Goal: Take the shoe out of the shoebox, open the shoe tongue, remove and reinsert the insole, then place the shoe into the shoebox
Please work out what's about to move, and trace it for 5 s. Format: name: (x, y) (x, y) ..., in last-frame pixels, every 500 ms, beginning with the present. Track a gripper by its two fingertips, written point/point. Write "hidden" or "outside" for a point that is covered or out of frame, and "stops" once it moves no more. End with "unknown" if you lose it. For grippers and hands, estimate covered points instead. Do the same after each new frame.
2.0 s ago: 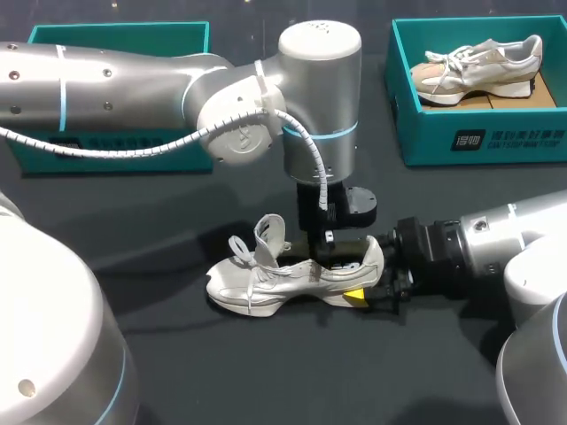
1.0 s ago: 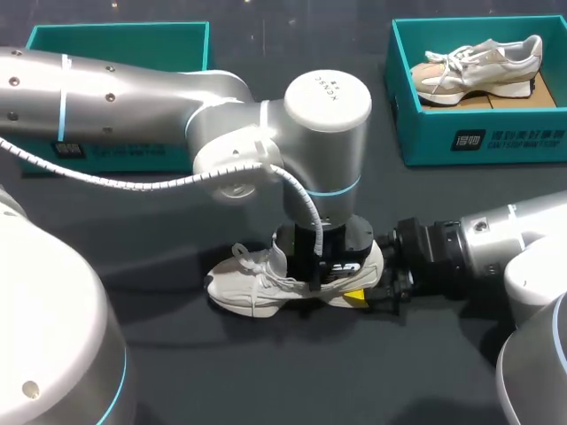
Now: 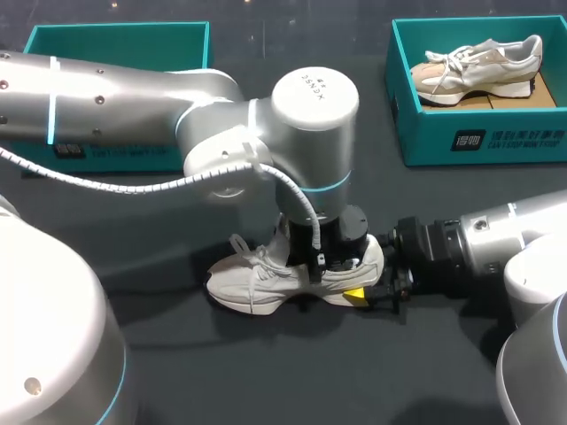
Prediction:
black and blue insole: (296, 274) (293, 268) (291, 260) (311, 254) (324, 252) (325, 253) (326, 254) (326, 250) (327, 247) (338, 236) (352, 223)
robot's left gripper: (309, 277)/(310, 279) (300, 266)/(300, 267) (297, 255)/(297, 256) (318, 248)/(318, 249) (335, 238)/(338, 253) (338, 234)/(342, 263) (335, 236)/(338, 269) (340, 236)/(345, 265) (347, 240)/(350, 252) (358, 237)/(359, 240) (381, 216)/(382, 218)

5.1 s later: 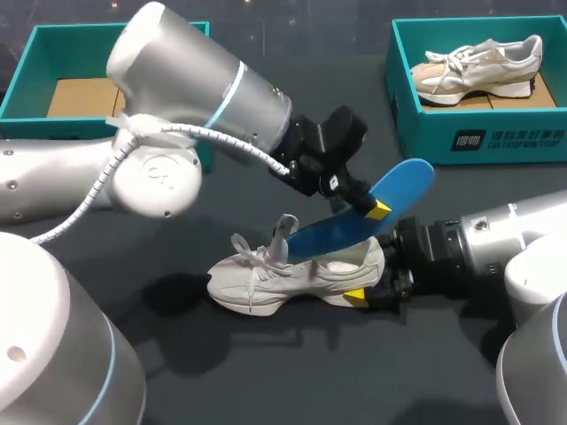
black and blue insole: (355, 220) (360, 199) (348, 178) (313, 159) (283, 149) (269, 180) (258, 203) (257, 199) stops
robot's left gripper: (385, 212)/(386, 214) (381, 197)/(381, 200) (388, 160)/(389, 162) (334, 129)/(334, 131) (299, 129)/(299, 131) (270, 169)/(270, 170) (272, 182)/(271, 183) (269, 177)/(269, 179) stops
robot's right gripper: (345, 297)/(344, 261) (345, 297)/(344, 261) (345, 297)/(344, 261) (345, 297)/(344, 261) (345, 297)/(344, 261) (345, 297)/(344, 261) (345, 297)/(344, 261) (347, 297)/(345, 260) (359, 298)/(359, 258) (365, 293)/(366, 252) (371, 290)/(371, 247)

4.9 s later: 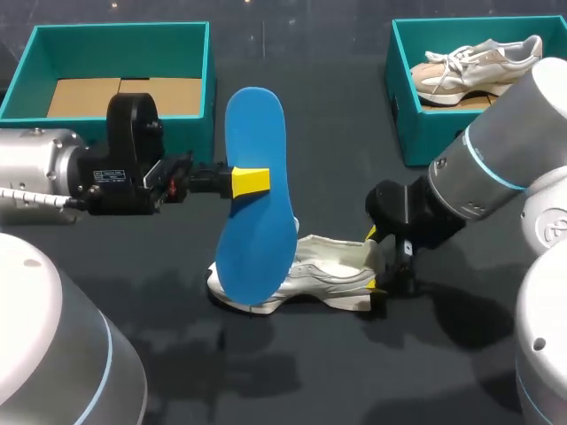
white sneaker: (296, 277) (296, 277) (296, 277) (296, 277) (296, 277) (296, 277) (297, 269) (299, 259) (313, 259) (310, 254) (310, 252)
robot's right gripper: (369, 290)/(370, 248) (362, 276)/(369, 234) (348, 274)/(358, 232) (329, 258)/(340, 216) (312, 257)/(322, 216) (321, 263)/(326, 237) (322, 258)/(322, 256) (325, 253)/(326, 252) (338, 256)/(339, 255) (329, 261)/(331, 261) (326, 264)/(329, 264)

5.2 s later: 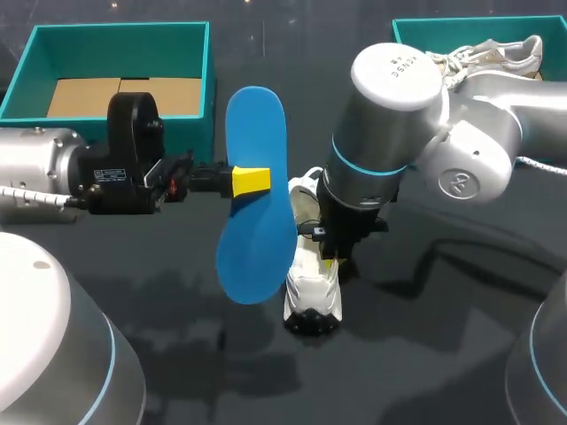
black and blue insole: (257, 197) (257, 197) (257, 197) (257, 197) (257, 194) (257, 181) (257, 169) (260, 149) (269, 151) (278, 146) (280, 143)
robot's left gripper: (269, 176)/(269, 178) (269, 176)/(269, 177) (269, 176)/(269, 177) (269, 176)/(269, 177) (269, 176)/(269, 177) (269, 176)/(269, 177) (269, 169)/(269, 172) (271, 148)/(271, 152) (281, 154)/(280, 158) (288, 158)/(288, 162) (289, 156)/(289, 159)
robot's right gripper: (327, 265)/(329, 265) (327, 269)/(329, 269) (304, 258)/(336, 258) (317, 248)/(363, 247) (319, 201)/(358, 215) (329, 185)/(361, 205) (326, 147)/(349, 180) (329, 146)/(345, 181) (335, 118)/(343, 161) (335, 114)/(341, 159) (332, 101)/(332, 149)

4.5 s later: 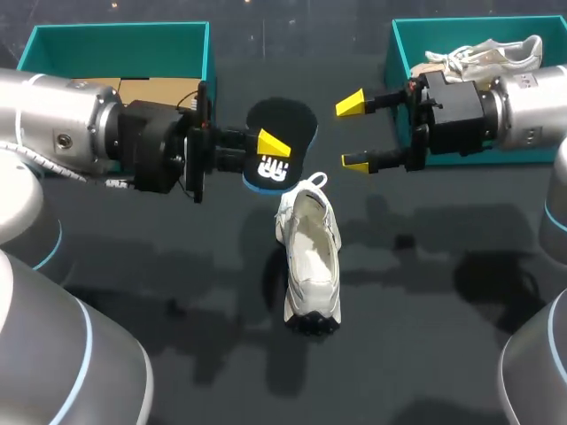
black and blue insole: (278, 146) (280, 143) (286, 140) (297, 136) (306, 136) (308, 138) (308, 139) (309, 157) (308, 164) (307, 178) (306, 177)
robot's left gripper: (288, 158)/(288, 162) (289, 156)/(289, 159) (295, 154)/(294, 157) (314, 150)/(314, 152) (322, 150)/(322, 152) (322, 152)/(322, 155) (323, 155)/(321, 160) (280, 127)/(269, 166) (259, 113)/(244, 160) (267, 76)/(235, 123) (283, 74)/(234, 106)
robot's right gripper: (335, 114)/(341, 159) (332, 101)/(332, 149) (326, 100)/(325, 148) (302, 111)/(302, 141) (298, 121)/(298, 136) (299, 124)/(298, 135) (299, 131)/(299, 134) (301, 150)/(301, 153) (300, 154)/(300, 157) (298, 174)/(298, 176) (296, 171)/(296, 173)

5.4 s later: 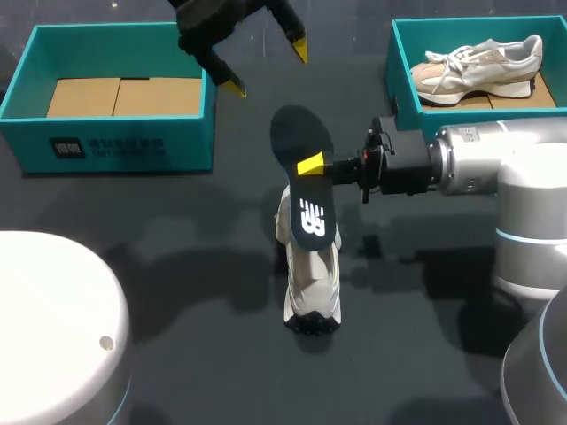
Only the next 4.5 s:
robot's left gripper: (301, 61)/(247, 92) (330, 65)/(271, 84) (344, 72)/(283, 79) (355, 73)/(293, 77) (332, 76)/(270, 87) (307, 84)/(247, 104) (287, 92)/(232, 120) (273, 98)/(227, 133) (262, 111)/(223, 148) (249, 120)/(223, 160)

